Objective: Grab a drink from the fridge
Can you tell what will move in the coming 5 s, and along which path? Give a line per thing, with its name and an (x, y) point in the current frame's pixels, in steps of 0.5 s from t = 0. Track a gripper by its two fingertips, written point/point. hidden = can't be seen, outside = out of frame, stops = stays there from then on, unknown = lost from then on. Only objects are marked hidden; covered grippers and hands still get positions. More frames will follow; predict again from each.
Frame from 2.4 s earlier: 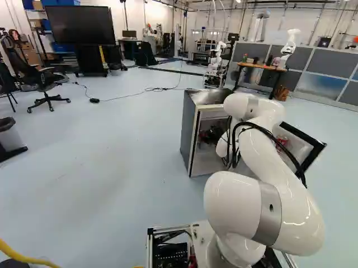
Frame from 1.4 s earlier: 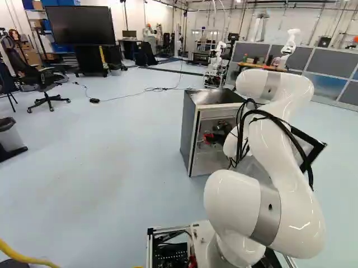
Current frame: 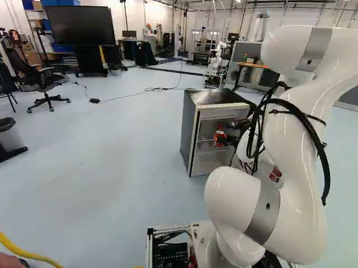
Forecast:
red soda can: (220, 139) (223, 135) (224, 131) (225, 126) (226, 121) (226, 113) (226, 105) (227, 101) (225, 97) (224, 94) (222, 94)
robot's right gripper: (215, 137)/(221, 136) (217, 133)/(224, 132) (219, 128)/(225, 127) (220, 123)/(227, 122) (220, 117)/(227, 115) (220, 110)/(227, 108) (221, 102)/(228, 100) (221, 99)/(228, 97) (220, 93)/(227, 91) (217, 91)/(224, 90) (215, 92)/(222, 90)

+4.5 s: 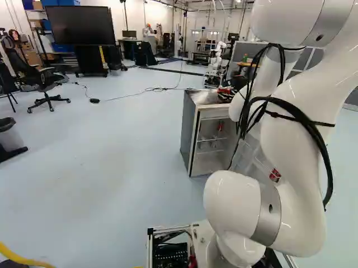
red soda can: (224, 94) (222, 94) (219, 95) (217, 96) stops
robot's right gripper: (217, 91)/(224, 90) (215, 92)/(222, 90) (214, 93)/(220, 91) (212, 94)/(218, 92) (211, 94)/(217, 93) (211, 94)/(217, 93) (209, 95)/(220, 92) (207, 95)/(225, 91) (212, 92)/(232, 89) (222, 90)/(243, 87) (233, 93)/(256, 90)

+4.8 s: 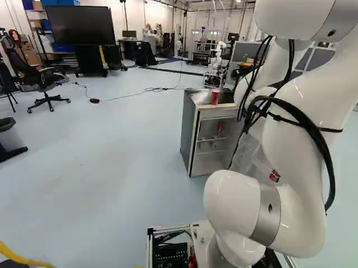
robot's right gripper: (229, 92)/(250, 89) (241, 95)/(264, 93) (252, 99)/(277, 99) (261, 102)/(288, 104) (270, 103)/(297, 107) (276, 105)/(304, 112) (279, 113)/(305, 122) (285, 114)/(311, 124) (288, 118)/(313, 129) (285, 125)/(309, 135) (283, 128)/(307, 139)

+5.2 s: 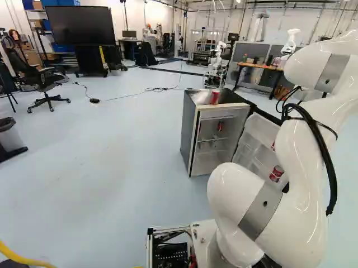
black mini fridge door: (274, 153) (264, 154) (255, 154) (245, 155) (235, 153) (225, 152) (223, 148) (221, 145) stops
robot's right gripper: (282, 129)/(306, 140) (277, 131)/(302, 143) (271, 132)/(295, 144) (264, 133)/(289, 145) (257, 134)/(282, 145) (250, 134)/(275, 145) (244, 133)/(268, 142) (238, 131)/(261, 139) (232, 129)/(255, 136) (225, 126)/(248, 133) (218, 126)/(240, 132)

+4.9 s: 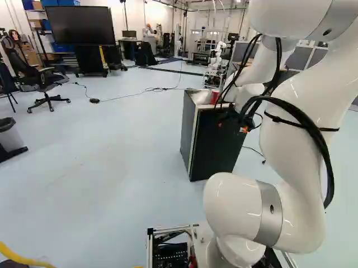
robot's right gripper: (220, 126)/(242, 132) (213, 127)/(234, 132) (212, 127)/(232, 131) (213, 123)/(233, 127) (213, 121)/(232, 125) (210, 121)/(230, 124) (209, 120)/(228, 124) (208, 120)/(228, 124) (210, 123)/(230, 126) (210, 117)/(231, 120) (207, 105)/(229, 108)

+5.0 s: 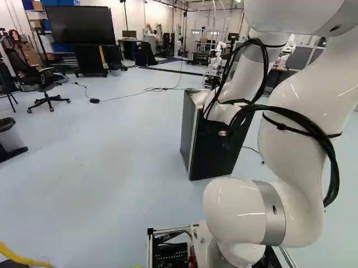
robot's right gripper: (207, 105)/(229, 108) (207, 95)/(228, 97) (204, 96)/(223, 98) (203, 96)/(222, 98) (205, 94)/(224, 97) (211, 94)/(218, 95) (212, 89)/(219, 90) (213, 85)/(220, 86) (212, 84)/(219, 85) (210, 85)/(217, 86) (206, 88)/(213, 89)

